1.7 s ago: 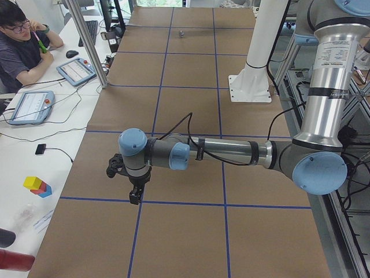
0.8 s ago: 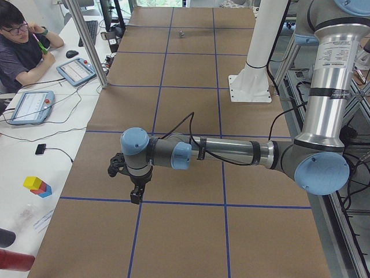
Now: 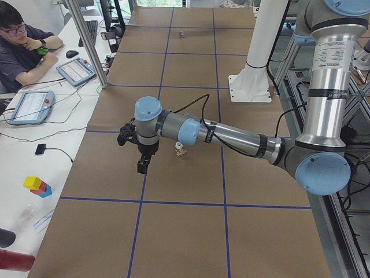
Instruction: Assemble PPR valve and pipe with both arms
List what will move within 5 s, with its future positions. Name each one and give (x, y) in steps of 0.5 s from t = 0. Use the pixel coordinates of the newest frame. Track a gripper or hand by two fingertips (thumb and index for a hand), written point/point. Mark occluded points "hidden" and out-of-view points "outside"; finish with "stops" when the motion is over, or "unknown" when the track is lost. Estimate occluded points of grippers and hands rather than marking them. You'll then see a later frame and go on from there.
white PPR valve: (180, 148) (180, 148) (180, 148) (180, 148) (180, 148) (180, 148) (181, 147) (181, 142) (182, 137) (180, 88) (178, 81)
hand on the left: (26, 39)/(23, 45) (28, 42)/(24, 48) (29, 43)/(25, 50) (30, 43)/(25, 51) (30, 43)/(25, 52) (30, 46)/(25, 53) (31, 49)/(27, 54) (35, 50)/(32, 56) (39, 51)/(36, 57) (43, 52)/(42, 57) (45, 52)/(43, 57)
robot's left gripper: (143, 175)/(151, 157) (165, 151)/(168, 135) (177, 143)/(178, 128) (177, 148)/(178, 134) (175, 154)/(177, 141) (178, 152)/(179, 138) (179, 152)/(180, 143) (180, 150)/(181, 144) (180, 129)/(180, 123) (180, 85)/(179, 81) (177, 71)/(176, 66)

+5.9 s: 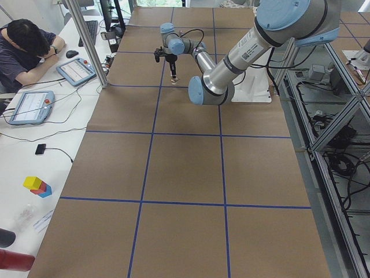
robot's left gripper: (175, 79)/(174, 75) (174, 81)/(174, 77) (174, 81)/(174, 77) (175, 82)/(174, 78) (175, 83)/(174, 78) (175, 83)/(174, 76) (172, 79)/(172, 71) (169, 97)/(172, 87) (167, 114)/(171, 104) stops
robot's right gripper: (184, 7)/(185, 3) (184, 7)/(185, 3) (184, 7)/(185, 3) (184, 7)/(185, 3) (184, 7)/(185, 3) (184, 7)/(185, 3) (183, 7)/(183, 3) (183, 9)/(183, 5) (183, 17)/(183, 13) (182, 24)/(182, 19) (181, 31)/(182, 26)

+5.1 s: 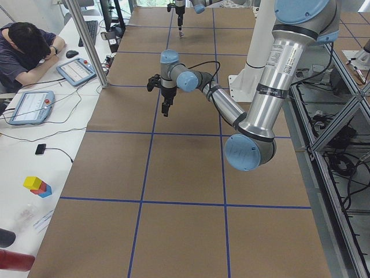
small metal pipe fitting: (181, 34) (181, 34) (181, 34) (181, 34) (181, 34) (181, 34) (181, 34) (179, 32) (174, 26) (170, 21) (169, 25)
robot's right gripper: (181, 31)/(183, 26) (181, 34)/(182, 28) (180, 35)/(182, 30) (181, 36)/(182, 31) (181, 36)/(182, 32) (182, 36)/(182, 33) (182, 36)/(183, 33) (182, 36)/(182, 34) (180, 32)/(180, 31) (172, 22)/(172, 20) (168, 22)/(169, 20)

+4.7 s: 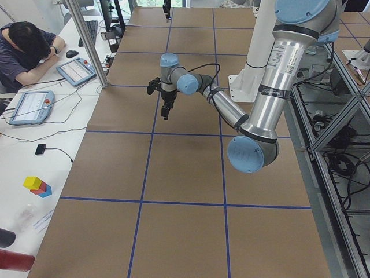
small metal pipe fitting: (168, 19) (170, 29) (173, 39) (175, 49) (175, 56) (175, 63) (175, 68) (175, 70) stops
hand on the left: (47, 52)/(45, 58) (46, 50)/(41, 56) (44, 49)/(38, 55) (43, 48)/(35, 53) (42, 49)/(35, 55) (41, 50)/(35, 57) (40, 51)/(36, 59) stops
robot's left gripper: (166, 120)/(171, 109) (165, 125)/(171, 114) (160, 133)/(167, 122) (158, 139)/(166, 127) (157, 144)/(165, 132) stops
robot's right gripper: (169, 20)/(170, 18) (169, 26)/(171, 24) (173, 38)/(174, 37) (175, 53)/(176, 50) (174, 62)/(175, 60) (177, 66)/(178, 64) (176, 69)/(177, 67) (176, 71)/(177, 68) stops

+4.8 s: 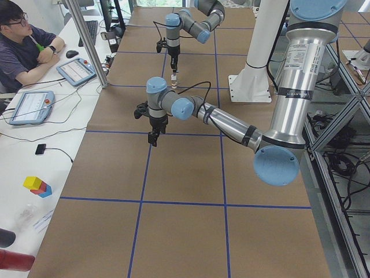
robot's right gripper: (175, 73)/(176, 70) (176, 73)/(176, 71) (175, 74)/(176, 71) (176, 74)/(176, 72) (175, 75)/(176, 72) (174, 77)/(175, 74) (174, 77)/(175, 74) (174, 77)/(175, 74) (174, 77)/(175, 73) (174, 77)/(175, 70) (170, 51)/(173, 44)

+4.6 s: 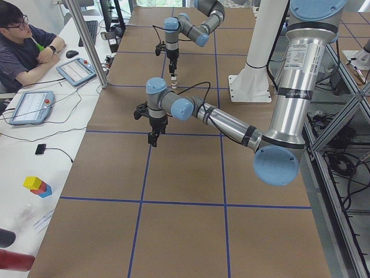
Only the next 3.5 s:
robot's left gripper: (155, 146)/(163, 134) (154, 145)/(162, 133) (145, 159)/(155, 145) (139, 197)/(151, 179) (140, 202)/(151, 183) stops
robot's right gripper: (173, 76)/(175, 69) (169, 47)/(172, 40) (168, 19)/(168, 13) (174, 6)/outside (179, 7)/(179, 0) (183, 9)/(184, 4) stops

